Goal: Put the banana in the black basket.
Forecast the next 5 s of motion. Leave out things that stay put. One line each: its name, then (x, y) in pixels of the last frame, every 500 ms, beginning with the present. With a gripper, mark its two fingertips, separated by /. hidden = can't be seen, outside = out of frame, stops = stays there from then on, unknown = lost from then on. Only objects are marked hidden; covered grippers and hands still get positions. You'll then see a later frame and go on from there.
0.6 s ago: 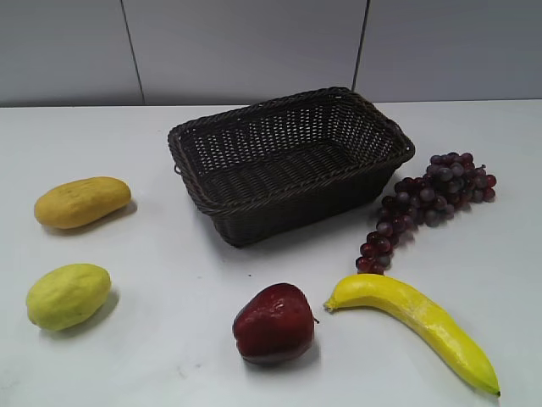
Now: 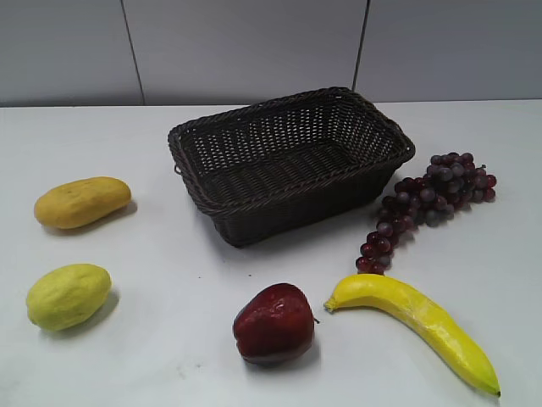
yellow banana: (421, 323) (421, 323) (421, 323) (421, 323) (421, 323) (421, 323) (421, 323) (425, 322) (444, 295) (440, 226) (389, 155)
robot's right gripper: outside outside outside (533, 260)/outside (462, 252)/(513, 231) (413, 305)/(455, 280) (397, 320)/(435, 295) (404, 321)/(431, 302) (429, 311)/(449, 295) (435, 203)/(456, 185) (381, 71)/(396, 48)

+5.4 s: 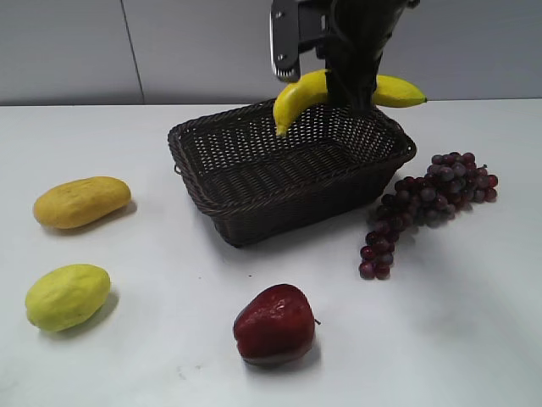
yellow banana: (344, 92) (321, 128) (297, 157) (295, 162) stops
robot's right gripper: (335, 100)/(334, 78) (316, 138)/(311, 118) (316, 155)/(307, 115) (310, 136)/(321, 92) (371, 82)/(407, 52) (474, 97)/(518, 88) (533, 171)/outside outside outside outside outside

